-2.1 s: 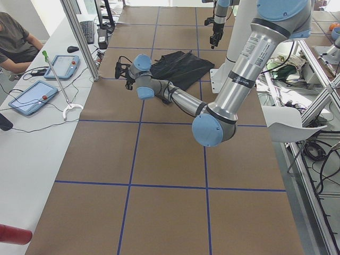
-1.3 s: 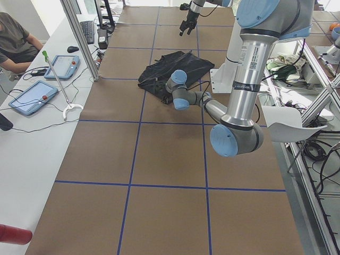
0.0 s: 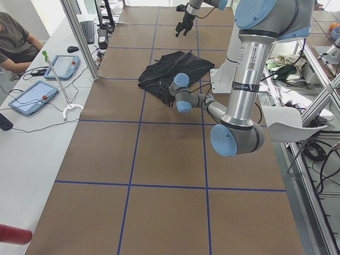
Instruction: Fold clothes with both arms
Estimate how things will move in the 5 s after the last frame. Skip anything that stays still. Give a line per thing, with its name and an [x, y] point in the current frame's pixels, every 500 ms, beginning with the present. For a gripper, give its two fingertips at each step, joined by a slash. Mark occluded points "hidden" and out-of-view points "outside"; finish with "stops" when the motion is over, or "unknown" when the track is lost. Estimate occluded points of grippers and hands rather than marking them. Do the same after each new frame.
black shirt: [175, 74] [172, 74] [169, 74] [159, 77] [155, 78] [152, 80] stops
robot's left gripper: [167, 102]/[167, 102] [166, 101]/[166, 101] [143, 96]/[143, 96] [119, 87]/[119, 87] [108, 81]/[108, 80] [108, 82]/[110, 75] [122, 90]/[125, 82] [127, 94]/[130, 86] stops
robot's right gripper: [177, 37]/[184, 36] [176, 37]/[184, 36] [176, 37]/[183, 36] [176, 37]/[183, 36] [176, 38]/[183, 37] [175, 43]/[182, 41] [179, 55]/[184, 50] [186, 69]/[184, 62] [187, 72]/[185, 68] [188, 73]/[186, 70] [187, 73]/[187, 72]

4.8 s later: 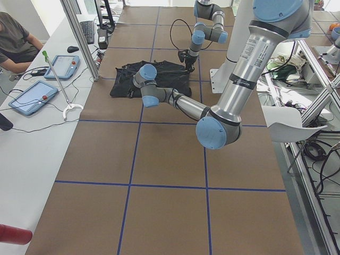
robot's right gripper: [188, 74]/[186, 70] [187, 72]/[187, 72] [185, 69]/[185, 69] [190, 61]/[190, 61] [192, 60]/[192, 60] [188, 61]/[189, 56] [182, 62]/[187, 58] [179, 65]/[185, 62] [181, 66]/[187, 63] stops

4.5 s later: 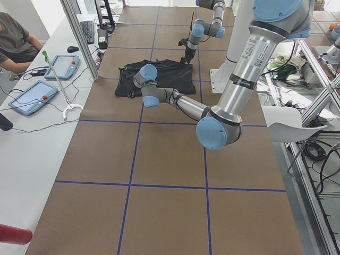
robot's left gripper: [129, 95]/[131, 86] [129, 95]/[131, 86] [129, 95]/[131, 86] [129, 95]/[131, 86] [130, 92]/[132, 83] [154, 83]/[153, 74] [180, 89]/[177, 80] [192, 92]/[190, 85] [197, 92]/[195, 86] [199, 92]/[197, 87] [199, 92]/[198, 88]
robot's right gripper: [182, 67]/[187, 64] [183, 67]/[185, 65] [184, 66]/[184, 66] [185, 64]/[185, 64] [186, 62]/[186, 62] [188, 63]/[188, 63] [189, 61]/[189, 61] stops

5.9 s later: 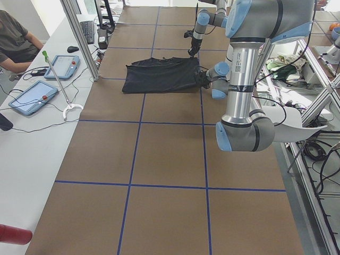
black shirt: [161, 76] [159, 76] [156, 75] [153, 75] [150, 75] [148, 74] stops
robot's left gripper: [199, 80]/[199, 80] [196, 68]/[196, 68] [179, 66]/[179, 66] [161, 68]/[161, 68] [144, 72]/[144, 72] [132, 78]/[132, 78] [123, 84]/[122, 79] [120, 83]/[118, 76] [121, 81]/[121, 74] [121, 98]/[125, 91] [112, 128]/[122, 119]
robot's right gripper: [192, 58]/[192, 58] [192, 51]/[193, 51] [181, 46]/[181, 46] [165, 49]/[165, 49] [151, 50]/[151, 49] [142, 52]/[142, 52] [131, 54]/[133, 53] [120, 48]/[128, 44] [129, 46]/[136, 42] [141, 32]/[145, 28] [152, 14]/[153, 9]

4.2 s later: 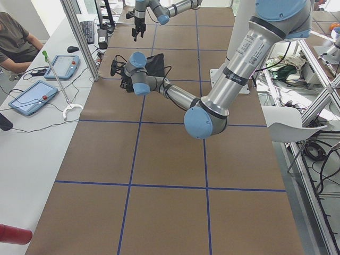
robot's left gripper: [121, 87]/[123, 80] [118, 112]/[124, 105] [110, 139]/[123, 127] [119, 151]/[131, 137] [122, 156]/[133, 141] [124, 159]/[135, 144] [123, 158]/[135, 144] [122, 151]/[134, 137] [122, 146]/[135, 133] stops
robot's right gripper: [136, 41]/[142, 37] [146, 23]/[148, 19] [158, 11]/[158, 6] [162, 7]/[163, 3] [161, 7]/[161, 3] [160, 6]/[161, 2] [161, 6]/[161, 2] [162, 6]/[163, 2] stops

